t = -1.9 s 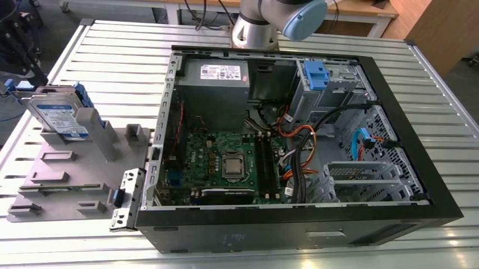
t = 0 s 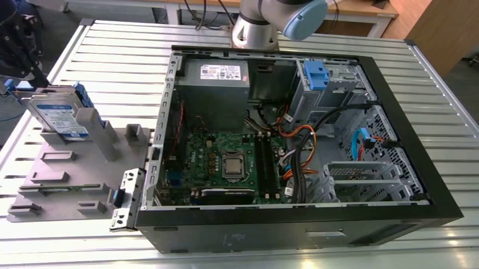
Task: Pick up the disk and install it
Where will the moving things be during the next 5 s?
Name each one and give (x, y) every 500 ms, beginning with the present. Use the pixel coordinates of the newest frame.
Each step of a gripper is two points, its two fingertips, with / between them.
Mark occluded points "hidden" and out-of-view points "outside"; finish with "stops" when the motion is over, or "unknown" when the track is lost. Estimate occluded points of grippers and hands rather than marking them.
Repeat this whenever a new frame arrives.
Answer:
gripper: (42, 87)/(42, 87) (43, 87)/(43, 87) (44, 87)/(43, 87) (45, 86)/(43, 89) (47, 82)/(40, 92) (49, 78)/(36, 95) (49, 78)/(37, 96) (49, 79)/(37, 97) (50, 82)/(39, 100) (52, 85)/(42, 103) (54, 89)/(44, 106)

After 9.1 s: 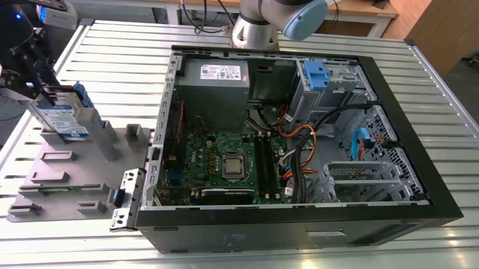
gripper: (57, 92)/(49, 106) (57, 92)/(49, 106) (56, 94)/(51, 105) (56, 94)/(51, 105) (57, 94)/(51, 104) (56, 93)/(51, 103) (56, 93)/(51, 103) (56, 93)/(50, 103) (56, 92)/(50, 103) (53, 89)/(48, 100) (50, 84)/(44, 95)

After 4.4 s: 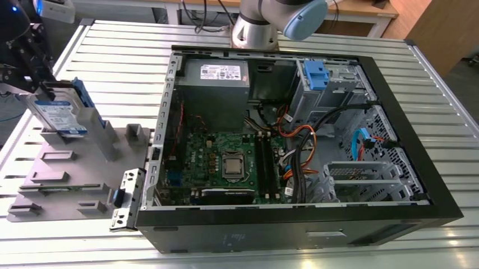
hard disk in blue caddy: (59, 109) (58, 107) (56, 105) (55, 103) (54, 101) (52, 99) (51, 96) (49, 92) (46, 87) (44, 82) (42, 78)
gripper: (54, 90)/(48, 100) (51, 86)/(45, 96) (48, 81)/(42, 92) (48, 81)/(42, 92) (48, 81)/(42, 92) (47, 80)/(41, 91) (44, 76)/(37, 86) (39, 70)/(33, 80) (34, 63)/(27, 73) (32, 59)/(24, 69) (27, 53)/(20, 63)

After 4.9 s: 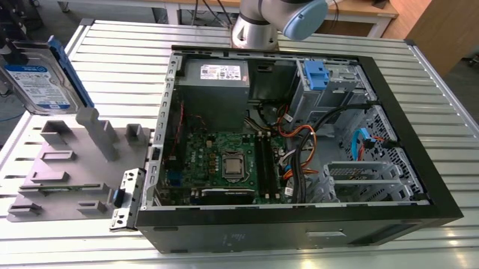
hard disk in blue caddy: (42, 78) (41, 76) (39, 74) (38, 72) (37, 70) (35, 68) (34, 66) (31, 61) (28, 56) (26, 51) (22, 46)
gripper: (28, 54)/(21, 64) (24, 49)/(17, 59) (23, 46)/(15, 57) (22, 46)/(14, 56) (22, 45)/(14, 55) (20, 43)/(12, 54) (18, 40)/(10, 51) (15, 36)/(7, 46) (11, 30)/(2, 41) (6, 23)/outside outside

